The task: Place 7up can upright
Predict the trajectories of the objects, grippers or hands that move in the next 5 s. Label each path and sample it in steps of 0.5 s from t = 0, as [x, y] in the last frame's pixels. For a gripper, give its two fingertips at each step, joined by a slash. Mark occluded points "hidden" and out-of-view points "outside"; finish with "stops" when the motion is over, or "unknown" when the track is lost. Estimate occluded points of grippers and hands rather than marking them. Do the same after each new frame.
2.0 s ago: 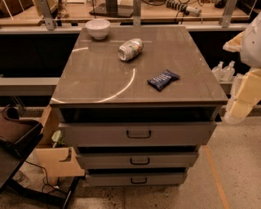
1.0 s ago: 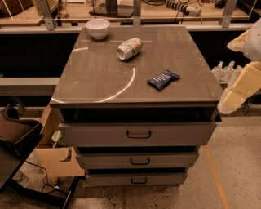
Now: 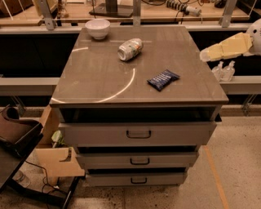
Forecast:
robot gripper with yellow fingers: [201, 56]/[244, 54] [200, 54]/[244, 56] [196, 51]/[244, 54] [186, 46]/[239, 48] [165, 41]/[224, 41] [159, 42]/[218, 42] [155, 40]/[213, 42] [153, 40]/[211, 44] [148, 41]/[203, 48] [142, 36]/[194, 47] [133, 32]/[182, 47]

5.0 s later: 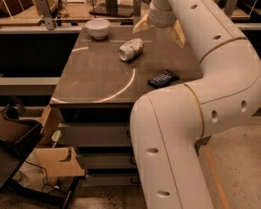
robot gripper with yellow fingers: [133, 32]/[182, 47] [127, 32]/[175, 48] [122, 33]/[168, 51] [119, 34]/[162, 53] [115, 35]/[158, 54] [111, 35]/[154, 54] [109, 37]/[151, 56] [109, 39]/[150, 57] [111, 41]/[152, 58] stops

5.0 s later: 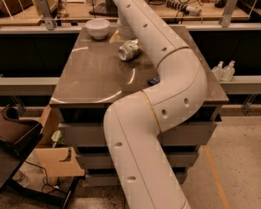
silver 7up can: [131, 49] [130, 49] [130, 49] [130, 49] [130, 50] [131, 49] [133, 48] [135, 48] stops
robot gripper with yellow fingers: [110, 42]/[150, 60] [111, 43]/[149, 60] [113, 45]/[148, 59] [116, 45]/[148, 59] [118, 44]/[150, 58] [118, 47]/[150, 59] [119, 52]/[151, 57] [124, 55]/[148, 58] [129, 56]/[146, 59] stops

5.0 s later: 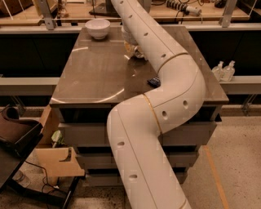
robot gripper with yellow fingers: [129, 56]/[146, 59] [127, 56]/[145, 59] [126, 56]/[144, 58] [120, 50]/[150, 55] [114, 44]/[155, 52] [112, 39]/[157, 45] [111, 40]/[157, 43] [110, 39]/[157, 42] [112, 35]/[159, 39] [119, 36]/[166, 40] [124, 41]/[171, 44]

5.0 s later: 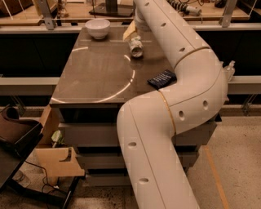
robot gripper with yellow fingers: [124, 41]/[171, 44] [121, 44]/[168, 46] [119, 48]/[165, 48] [116, 51]/[161, 49] [116, 54]/[160, 50] [115, 52]/[160, 50] [114, 49]/[158, 48] [114, 50]/[157, 49] [118, 52]/[153, 50] [123, 53]/[149, 51] [125, 53]/[148, 50]

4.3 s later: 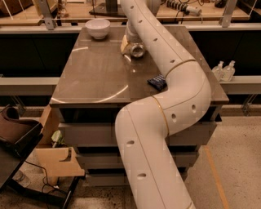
silver 7up can: [137, 46] [137, 46] [137, 46] [137, 47] [139, 40] [145, 27] [151, 18] [157, 11] [164, 3] [167, 4] [165, 16]
robot gripper with yellow fingers: [123, 53]/[150, 51] [125, 53]/[148, 50] [127, 53]/[147, 50] [128, 53]/[146, 50] [130, 45]/[148, 43] [135, 31]/[155, 27] [140, 21]/[160, 15] [145, 12]/[165, 6] [152, 4]/[168, 0] [157, 4]/[167, 0] [155, 17]/[161, 10]

